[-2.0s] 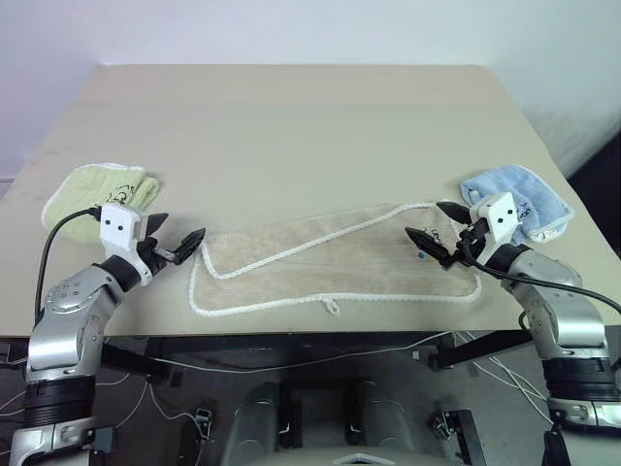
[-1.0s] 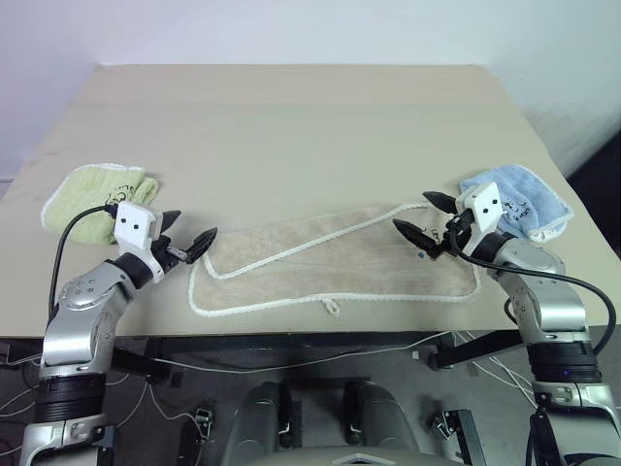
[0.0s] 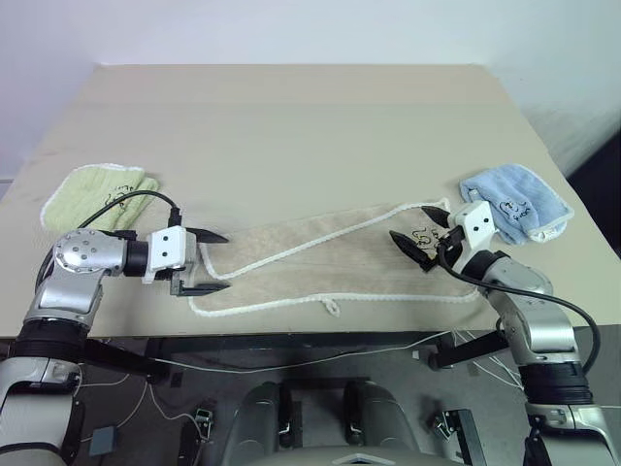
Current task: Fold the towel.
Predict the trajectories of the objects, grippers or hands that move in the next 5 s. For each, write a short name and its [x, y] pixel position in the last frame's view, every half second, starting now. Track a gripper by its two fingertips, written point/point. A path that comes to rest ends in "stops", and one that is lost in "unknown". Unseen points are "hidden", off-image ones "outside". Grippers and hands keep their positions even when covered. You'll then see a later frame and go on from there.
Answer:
beige towel with white trim: [340, 260] [340, 260] [340, 260] [339, 260] [339, 259] [339, 259] [322, 204] [298, 155] [295, 209] [293, 223] [292, 223]
left gripper: [229, 241]/[231, 285] [228, 254]/[228, 281] [225, 267]/[226, 272] [226, 254]/[227, 258] [225, 248]/[226, 251] [224, 247]/[225, 251] [190, 166]/[193, 170] [152, 129]/[155, 132] [162, 221]/[164, 224] [164, 216]/[166, 220] [168, 210]/[171, 213]
right gripper: [421, 207]/[390, 231] [421, 205]/[389, 229] [420, 203]/[388, 227] [435, 186]/[409, 217] [448, 171]/[427, 207] [438, 189]/[430, 202] [443, 141]/[441, 145] [450, 119]/[448, 124] [436, 203]/[435, 209] [423, 192]/[422, 199] [408, 184]/[408, 190]

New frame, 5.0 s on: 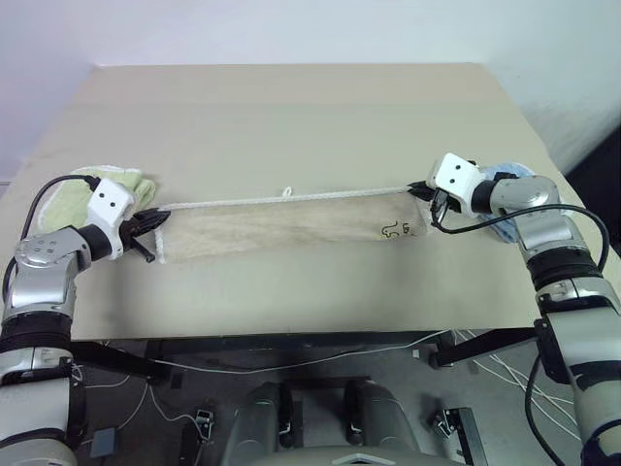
beige towel with white trim: [292, 223] [294, 223] [295, 223] [295, 223] [295, 223] [295, 223] [306, 222] [321, 221] [309, 222] stops
left gripper: [168, 210]/[171, 213] [171, 202]/[189, 216] [146, 172]/[182, 193] [224, 200]/[250, 229] [256, 210]/[278, 241] [255, 213]/[278, 244] [255, 214]/[278, 245] [257, 216]/[279, 246] [258, 220]/[280, 249] [258, 222]/[281, 251] [252, 239]/[278, 264]
right gripper: [408, 184]/[408, 190] [413, 184]/[406, 205] [462, 157]/[430, 190] [433, 222]/[427, 210] [413, 237]/[404, 221] [414, 230]/[409, 217] [422, 215]/[420, 210] [412, 192]/[410, 188] [345, 228]/[343, 232] [342, 226]/[326, 246] [362, 195]/[357, 200]

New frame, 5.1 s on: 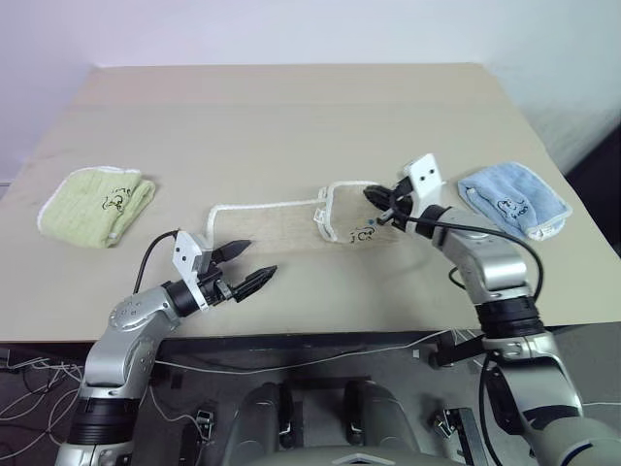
beige towel with white trim: [307, 222] [307, 222] [308, 223] [301, 221] [289, 217] [277, 213] [292, 213] [304, 219] stops
left gripper: [251, 242]/[278, 266] [237, 254]/[267, 263] [228, 252]/[245, 240] [222, 231]/[228, 214] [213, 201]/[218, 190] [204, 171]/[207, 166] [273, 187]/[280, 190] [331, 225]/[344, 240] [281, 179]/[306, 193] [293, 220]/[295, 222] [248, 191]/[251, 193]
right gripper: [366, 188]/[363, 191] [348, 201]/[345, 203] [355, 186]/[353, 189] [362, 177]/[360, 180] [366, 177]/[364, 180] [369, 178]/[367, 181] [378, 177]/[376, 180] [388, 178]/[386, 181] [363, 179]/[361, 183] [319, 223]/[317, 226] [348, 197]/[346, 201]

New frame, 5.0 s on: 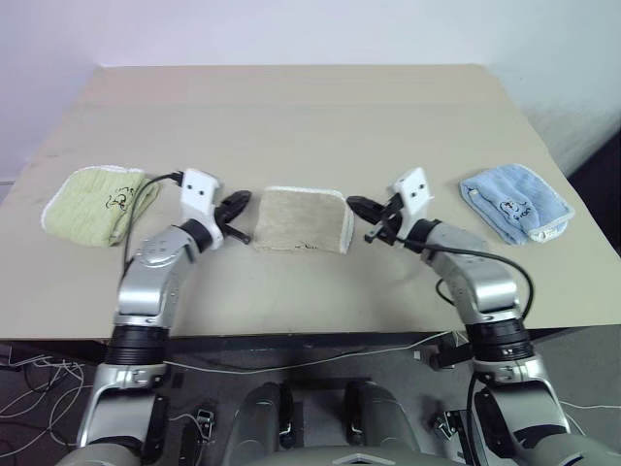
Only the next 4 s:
beige towel with white trim: [303, 219] [300, 219] [297, 219] [313, 209] [403, 159] [485, 147] [513, 170] [526, 179] [528, 179]
left gripper: [248, 191]/[251, 193] [236, 198]/[239, 200] [235, 205]/[237, 207] [235, 211]/[238, 212] [244, 215]/[246, 217] [258, 217]/[261, 219] [266, 218]/[269, 221] [268, 217]/[271, 219] [263, 216]/[266, 217]
right gripper: [348, 197]/[346, 201] [342, 209]/[336, 208] [325, 225]/[319, 216] [331, 219]/[326, 211] [415, 163]/[411, 156] [503, 152]/[501, 141] [536, 177]/[535, 160] [528, 171]/[514, 163] [447, 149]/[403, 167]

